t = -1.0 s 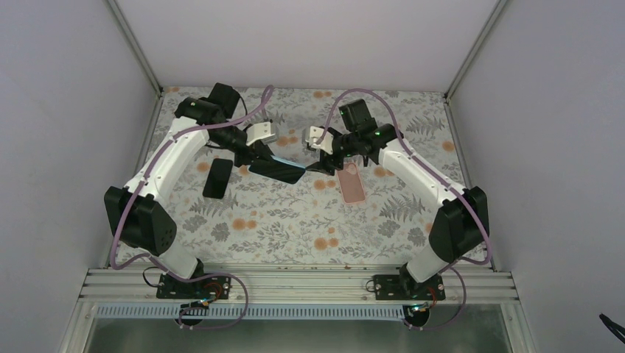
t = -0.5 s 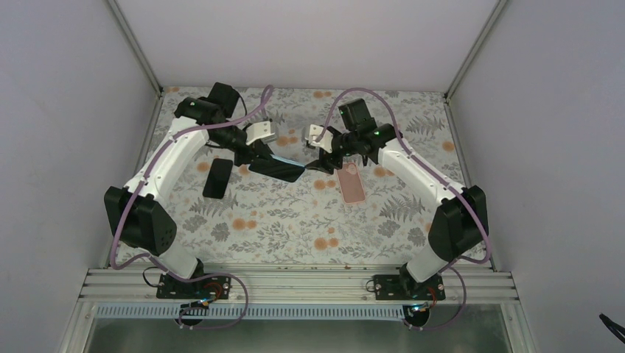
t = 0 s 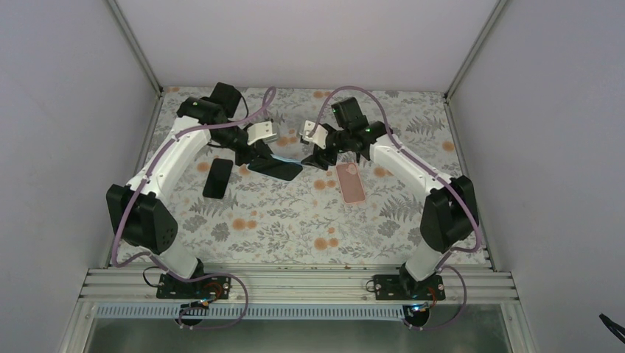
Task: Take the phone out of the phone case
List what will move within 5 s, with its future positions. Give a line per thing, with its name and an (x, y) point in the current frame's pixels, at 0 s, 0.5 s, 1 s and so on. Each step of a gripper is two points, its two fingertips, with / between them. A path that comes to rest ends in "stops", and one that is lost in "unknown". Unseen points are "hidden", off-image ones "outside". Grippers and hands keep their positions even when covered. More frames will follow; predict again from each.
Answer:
black phone: (275, 168) (267, 177) (265, 181) (269, 179) (274, 169) (288, 137) (302, 104) (304, 70) (300, 73) stops
light blue phone case: (275, 167) (268, 176) (266, 180) (270, 178) (275, 168) (289, 136) (303, 104) (305, 70) (302, 73) stops
robot's left gripper: (274, 159)/(274, 161) (269, 166)/(270, 168) (267, 167)/(268, 169) (275, 166)/(275, 169) (271, 164)/(272, 167) (270, 117)/(281, 150) (254, 83)/(276, 117) (280, 86)/(305, 111) (287, 75)/(315, 99) (289, 78)/(315, 101) (283, 77)/(310, 99)
robot's right gripper: (302, 162)/(307, 139) (287, 177)/(287, 156) (285, 182)/(280, 172) (285, 178)/(281, 168) (279, 175)/(278, 174) (281, 175)/(281, 174) (311, 132)/(312, 132) (313, 79)/(314, 79) (309, 82)/(311, 81) stops

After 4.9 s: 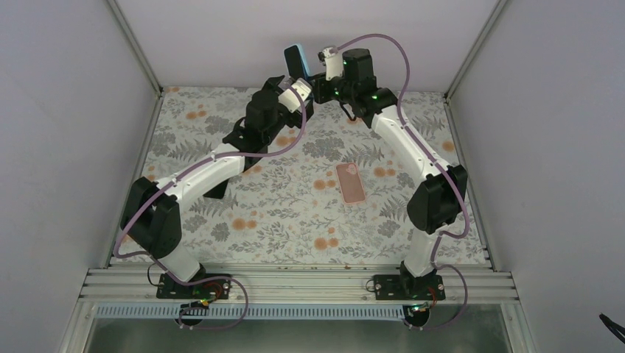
black phone: (298, 71) (296, 68) (292, 63) (292, 61) (292, 60) (289, 66) (276, 87) (269, 131) (268, 162) (282, 178) (290, 186)
light blue phone case: (300, 71) (298, 68) (294, 63) (294, 61) (294, 61) (301, 69) (341, 82) (375, 124) (375, 183) (382, 178) (385, 184)
robot's left gripper: (283, 77)/(311, 99) (278, 74)/(305, 95) (277, 70)/(296, 87) (277, 71)/(292, 81) (286, 75)/(289, 76) (286, 82)/(288, 83) (266, 81)/(268, 83) (261, 157)/(262, 159) (268, 166)/(268, 168) (282, 184)/(282, 186) (298, 190)/(296, 218)
robot's right gripper: (306, 81)/(308, 81) (304, 80)/(305, 79) (297, 78)/(298, 78) (292, 78)/(293, 77) (289, 75)/(291, 74) (298, 84)/(299, 83) (348, 89)/(350, 88) (392, 152)/(393, 151) (382, 191)/(383, 190) (388, 187)/(390, 187) (388, 186)/(405, 185)

